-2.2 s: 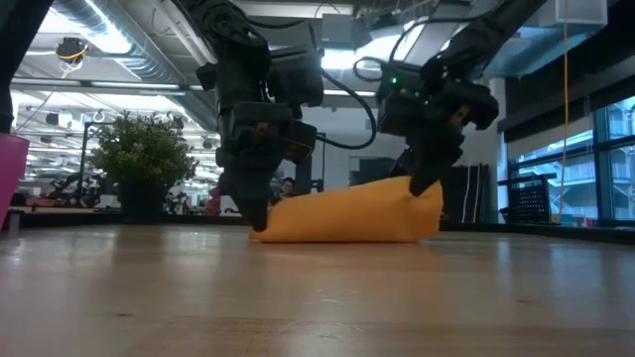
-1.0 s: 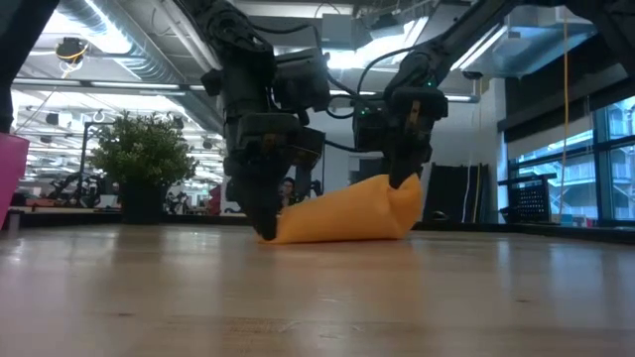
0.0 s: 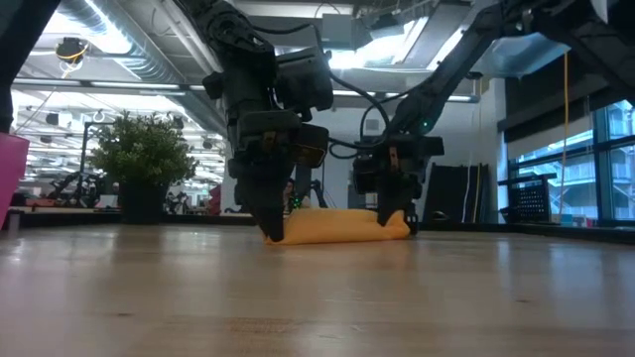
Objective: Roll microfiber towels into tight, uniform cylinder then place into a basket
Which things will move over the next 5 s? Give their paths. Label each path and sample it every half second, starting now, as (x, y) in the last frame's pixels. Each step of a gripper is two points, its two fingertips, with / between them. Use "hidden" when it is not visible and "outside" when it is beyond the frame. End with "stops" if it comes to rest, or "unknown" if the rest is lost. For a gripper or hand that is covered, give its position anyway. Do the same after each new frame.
orange microfiber towel: (337, 226) (329, 222) (327, 220) (329, 223) (331, 224) (332, 222) (332, 221) (332, 222) (329, 225) (325, 226) (324, 226)
robot's left gripper: (264, 254)/(264, 254) (272, 226)/(272, 226) (283, 208)/(283, 208) (262, 225)/(262, 225) (261, 235)/(261, 235) stops
robot's right gripper: (383, 227)/(383, 229) (384, 233)/(385, 234) (386, 235)/(386, 236) (386, 236)/(386, 237) (381, 229)/(384, 239) (371, 203)/(374, 218) (374, 166)/(374, 179) (382, 161)/(375, 170) (369, 218)/(367, 221) (369, 232)/(367, 234) (365, 229)/(363, 231)

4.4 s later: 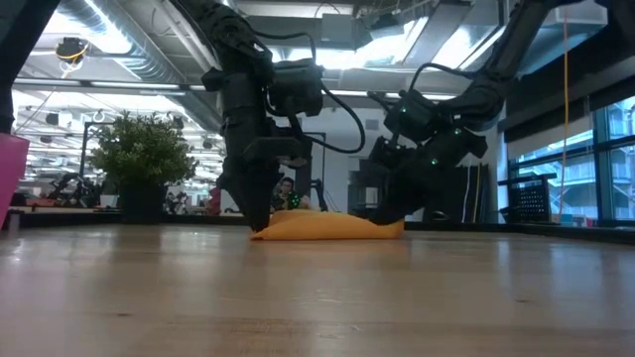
robot's left gripper: (262, 237)/(262, 237) (261, 237)/(261, 237) (257, 237)/(257, 237) (255, 238)/(260, 237) (244, 208)/(255, 207) (273, 186)/(287, 182) (312, 207)/(321, 217) (312, 218)/(321, 229) (310, 234)/(320, 246) (310, 236)/(319, 247) (312, 240)/(316, 244)
robot's right gripper: (370, 234)/(368, 235) (366, 230)/(364, 231) (365, 229)/(363, 230) (364, 228)/(362, 230) (362, 226)/(360, 228) stops

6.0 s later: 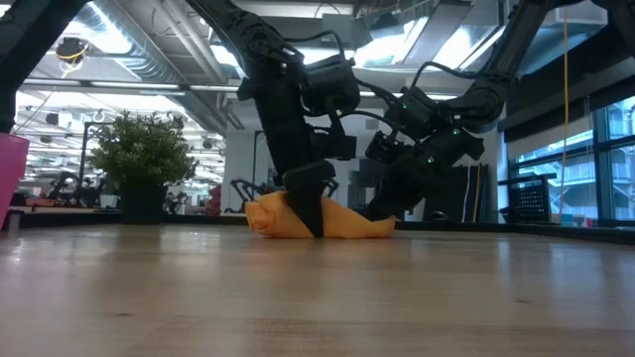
orange microfiber towel: (315, 218) (312, 218) (296, 207) (263, 160) (189, 88) (92, 31) (35, 20) hidden hidden hidden hidden
robot's left gripper: (313, 242)/(313, 242) (313, 242)/(313, 242) (293, 224)/(293, 224) (271, 172)/(271, 172) (189, 83)/(188, 83) outside outside outside outside outside outside
robot's right gripper: (359, 223)/(357, 224) (360, 224)/(358, 226) (375, 197)/(370, 201) (411, 125)/(400, 134) (424, 91)/(406, 103) (425, 74)/(403, 89) (422, 62)/(399, 77) (424, 54)/(398, 69) (442, 41)/(408, 60) stops

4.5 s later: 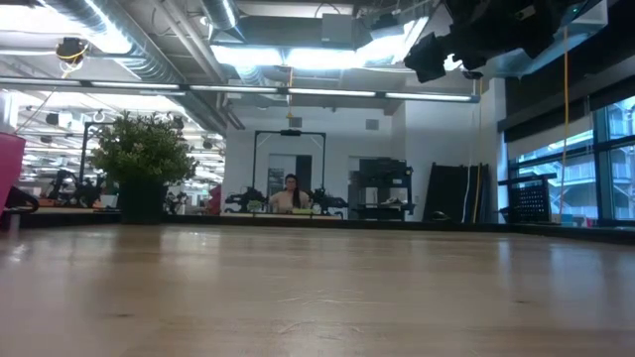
pink plastic basket: (5, 176) (5, 176) (8, 177) (11, 181) (18, 191) (19, 196) stops
robot's left gripper: outside outside outside outside outside outside outside outside (156, 24)/outside (188, 36)/(187, 16) (208, 59)/(213, 60)
robot's right gripper: (440, 43)/(407, 61) (440, 43)/(407, 61) (440, 44)/(407, 62) (440, 44)/(407, 62) (440, 44)/(407, 62) (439, 43)/(407, 61) (439, 43)/(406, 61) (439, 43)/(406, 61) (439, 43)/(406, 61) (434, 37)/(402, 54) (417, 29)/(416, 30)

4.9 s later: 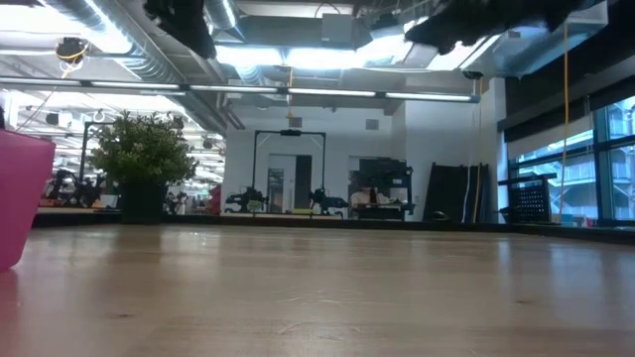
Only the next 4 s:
robot's left gripper: (207, 55)/(214, 55) (218, 35)/(218, 35) (211, 42)/(211, 42) (192, 79)/(192, 79) (181, 110)/(181, 110) (178, 116)/(178, 115) stops
robot's right gripper: (405, 38)/(402, 42) outside (480, 18)/(480, 18) (475, 65)/(475, 65) (483, 88)/(482, 89) (488, 87)/(486, 88) stops

